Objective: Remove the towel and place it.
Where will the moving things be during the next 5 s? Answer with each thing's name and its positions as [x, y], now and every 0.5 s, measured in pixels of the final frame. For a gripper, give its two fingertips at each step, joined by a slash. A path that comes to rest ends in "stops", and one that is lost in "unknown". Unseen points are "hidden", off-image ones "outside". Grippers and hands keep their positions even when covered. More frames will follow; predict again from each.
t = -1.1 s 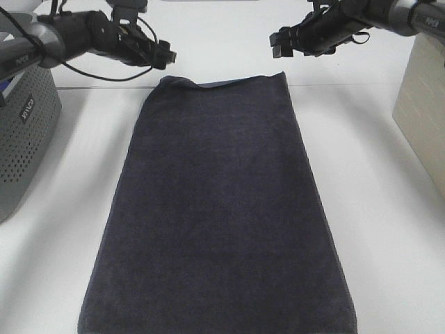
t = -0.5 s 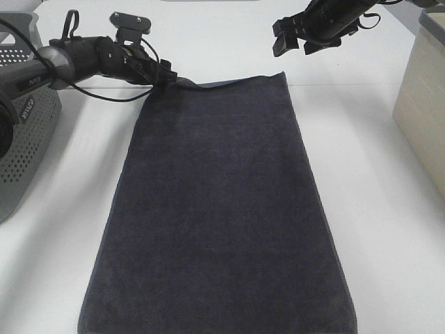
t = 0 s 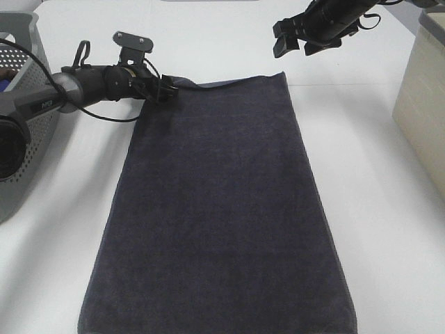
dark navy towel: [218, 221] [215, 218] [211, 214] stops
left gripper: [177, 90]/[168, 98] [167, 90]/[157, 100] [168, 79]/[157, 89] [162, 55]/[141, 60] [145, 40]/[103, 36] outside outside outside outside outside outside
right gripper: [276, 57]/[307, 55] [277, 60]/[308, 58] [277, 59]/[309, 56] [283, 41]/[316, 39] [293, 13]/[327, 13] outside outside outside outside outside outside

